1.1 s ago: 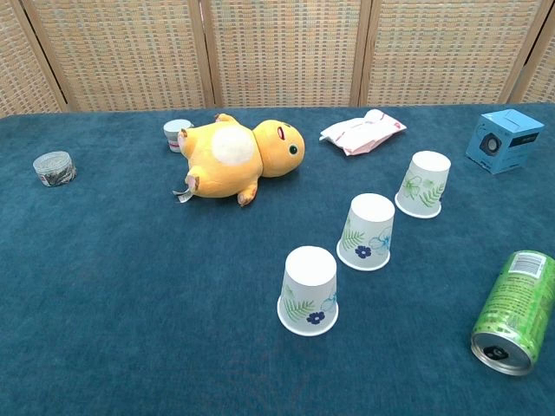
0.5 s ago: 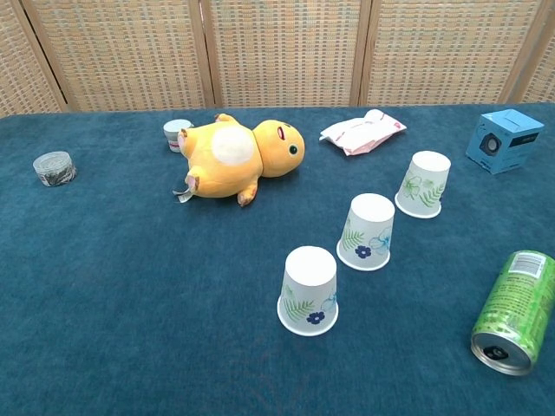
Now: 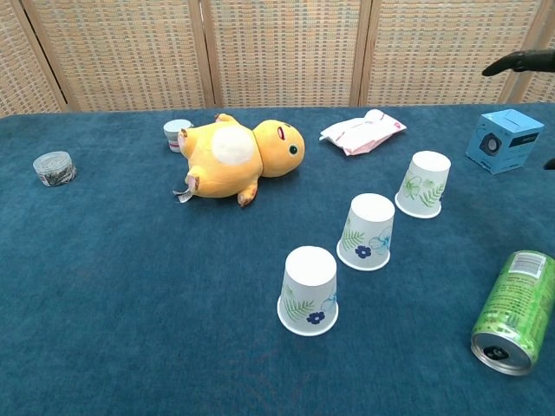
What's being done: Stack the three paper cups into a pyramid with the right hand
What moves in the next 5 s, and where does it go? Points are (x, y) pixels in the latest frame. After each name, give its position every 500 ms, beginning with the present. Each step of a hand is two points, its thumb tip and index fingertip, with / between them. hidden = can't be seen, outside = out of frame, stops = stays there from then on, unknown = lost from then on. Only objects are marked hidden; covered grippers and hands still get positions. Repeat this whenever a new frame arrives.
white paper cup with green flower: (423, 185) (423, 185) (423, 185) (421, 181) (428, 166) (455, 176) (451, 240) (412, 280) (390, 288) (377, 294) (374, 298)
right five-fingered robot hand: (545, 166)/(483, 74) (480, 180)/(434, 111) (450, 191)/(420, 142) (437, 188)/(420, 150) (445, 172)/(428, 131) (481, 185)/(449, 136) (482, 250)/(437, 202) (440, 288)/(396, 245) (417, 295)/(373, 255) (404, 303)/(352, 255) (408, 288)/(339, 227)

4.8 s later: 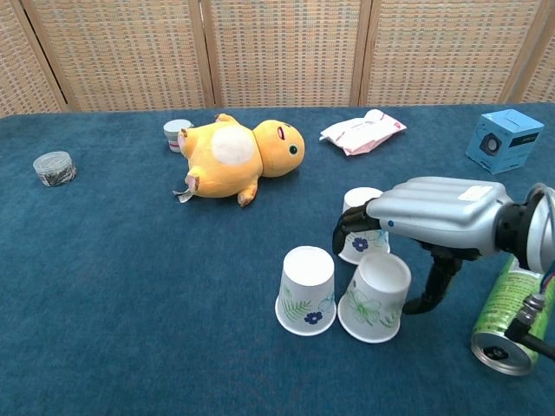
white paper cup with blue flowers: (363, 227) (364, 230) (365, 231) (365, 231) (365, 231) (362, 223) (337, 214) (326, 220) (338, 230) (352, 237) (349, 244)
right five-fingered robot hand: (403, 309)/(336, 252) (415, 256)/(344, 190) (413, 227)/(347, 160) (402, 237)/(349, 178) (392, 244)/(353, 199) (382, 233)/(355, 191) (362, 227)/(325, 177) (352, 234)/(311, 181) (365, 243)/(322, 193) (381, 248)/(329, 195) (385, 250)/(302, 165)

